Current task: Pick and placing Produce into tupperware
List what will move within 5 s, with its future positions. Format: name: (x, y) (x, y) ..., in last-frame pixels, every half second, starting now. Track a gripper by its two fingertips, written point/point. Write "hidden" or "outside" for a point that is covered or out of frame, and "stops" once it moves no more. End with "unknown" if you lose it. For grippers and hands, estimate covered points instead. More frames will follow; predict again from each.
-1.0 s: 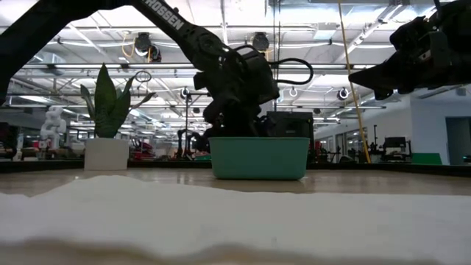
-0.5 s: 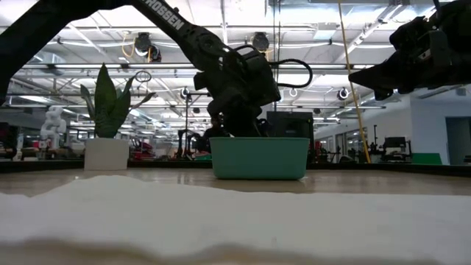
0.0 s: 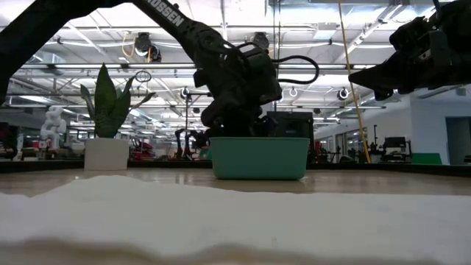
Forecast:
robot's left gripper: (275, 162)/(263, 162) (273, 165)/(259, 166) (273, 164)/(259, 163) (274, 165)/(258, 165) (274, 126)/(262, 126) (217, 40)/(213, 38) outside outside (146, 33)/(146, 33) (137, 49)/(137, 49) (137, 50)/(137, 50)
robot's right gripper: (349, 90)/(349, 90) (349, 90)/(349, 90) (349, 90)/(349, 90) (349, 90)/(349, 90) (349, 89)/(349, 89) (348, 87)/(348, 87) (351, 72)/(351, 72) (354, 65)/(354, 65) (355, 63)/(355, 63) stops

